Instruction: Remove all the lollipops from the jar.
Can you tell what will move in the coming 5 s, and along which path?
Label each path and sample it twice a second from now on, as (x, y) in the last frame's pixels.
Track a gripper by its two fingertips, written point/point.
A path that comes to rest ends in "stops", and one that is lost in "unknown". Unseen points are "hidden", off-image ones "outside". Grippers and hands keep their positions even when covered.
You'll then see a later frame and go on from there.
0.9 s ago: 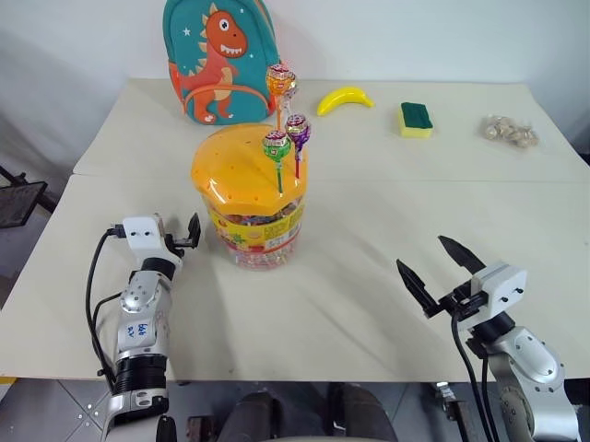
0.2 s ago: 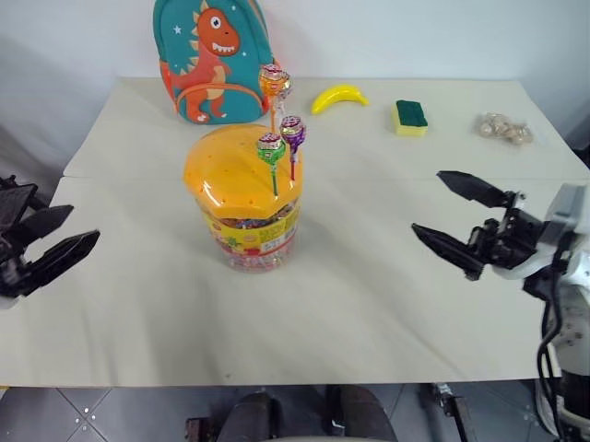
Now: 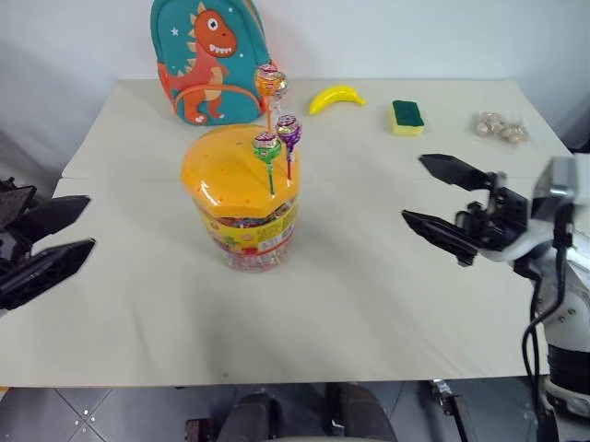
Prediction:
purple lollipop: (289, 141) (278, 141) (275, 142) (357, 103) (420, 173) (401, 202) (383, 231) (378, 236) (376, 236) stops
green lollipop: (267, 157) (257, 158) (254, 159) (261, 159) (264, 158) (265, 158) (266, 158) (310, 179) (381, 214) (451, 249) (466, 257)
orange lollipop: (267, 91) (256, 92) (253, 93) (260, 92) (263, 92) (263, 91) (263, 90) (261, 90) (257, 91) (253, 93) (247, 92)
brown and white lollipop: (277, 95) (267, 96) (264, 97) (267, 96) (269, 96) (270, 95) (272, 94) (271, 95) (267, 96) (263, 97) (258, 97)
left gripper: (90, 198)/(96, 240) (128, 209)/(147, 253) (120, 210)/(141, 252) (126, 208)/(147, 253) (145, 219)/(165, 269) (140, 214)/(159, 263) (135, 209)/(153, 257) (142, 217)/(159, 266) (157, 224)/(171, 279) (171, 232)/(183, 292) (131, 196)/(153, 248)
right gripper: (419, 157)/(402, 212) (307, 127)/(291, 177) (283, 141)/(276, 159) (356, 108)/(351, 119) (414, 169)/(412, 177) (361, 164)/(358, 182) (308, 159)/(305, 187) (323, 173)/(317, 200) (388, 208)/(381, 229) (454, 242)/(444, 257) (419, 157)/(406, 190)

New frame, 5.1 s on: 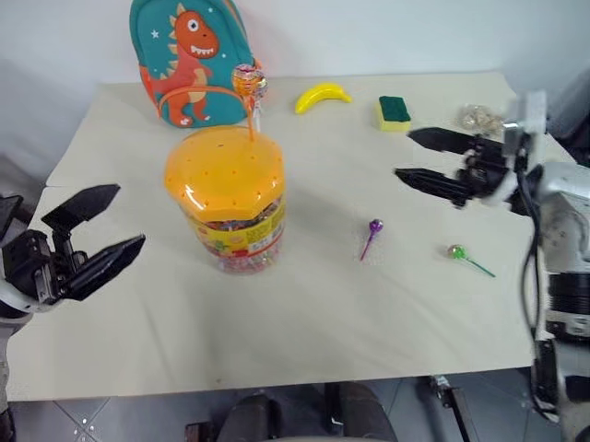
green lollipop: (466, 258) (474, 261) hidden hidden hidden (471, 277) (468, 283) hidden hidden (462, 276) (469, 280)
orange lollipop: (246, 92) (253, 91) (254, 72) (300, 79) (381, 170) (447, 243) (442, 240) hidden (445, 241) (438, 238) (421, 235)
brown and white lollipop: (257, 97) (263, 95) (257, 96) (261, 96) (263, 95) (263, 93) (259, 95) (260, 96) hidden (463, 229) (461, 237)
left gripper: (120, 186)/(145, 236) (105, 180)/(131, 223) (111, 182)/(137, 225) (125, 189)/(150, 234) (151, 205)/(172, 255) (166, 215)/(183, 270) (128, 190)/(153, 237) (119, 191)/(146, 234) (135, 189)/(160, 237) (181, 229)/(195, 285) (178, 235)/(196, 286)
right gripper: (407, 134)/(394, 171) (293, 105)/(279, 139) (254, 85)/(241, 108) (288, 86)/(279, 95) (377, 164)/(365, 179) (446, 208)/(429, 238) (336, 120)/(326, 151) (251, 101)/(241, 119) (302, 21)/(296, 30) (423, 184)/(417, 190) (464, 205)/(447, 234)

